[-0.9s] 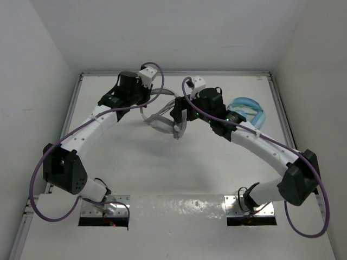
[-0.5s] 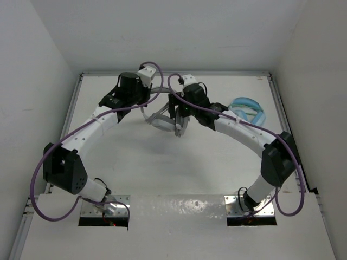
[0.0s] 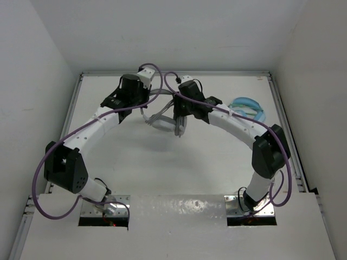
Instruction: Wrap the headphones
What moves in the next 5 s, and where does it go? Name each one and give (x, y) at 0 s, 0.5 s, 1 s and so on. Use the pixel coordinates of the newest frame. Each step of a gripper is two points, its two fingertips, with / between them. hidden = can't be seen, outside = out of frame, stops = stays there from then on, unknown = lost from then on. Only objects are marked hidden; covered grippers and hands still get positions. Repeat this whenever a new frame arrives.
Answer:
grey-white headphones: (165, 113) (171, 111) (161, 119) (170, 130) (181, 131) (187, 120) (195, 113) (198, 111) stops
robot's left gripper: (146, 96)/(147, 97) (141, 89)/(158, 96) (117, 73)/(136, 78) (112, 80)/(129, 83) (116, 84)/(133, 88) (117, 86)/(133, 89) (118, 87)/(134, 91) (118, 88)/(135, 91) (115, 93)/(132, 98) (116, 124)/(130, 132) (113, 133)/(128, 141)
robot's right gripper: (175, 110)/(182, 109) (180, 107)/(186, 106) (174, 114)/(180, 112) (173, 128)/(179, 126) (191, 131)/(196, 131) (198, 122)/(203, 123) (207, 114)/(213, 116) (206, 105)/(221, 108) (227, 109)/(246, 114) (242, 145)/(260, 154) (244, 148)/(261, 159)

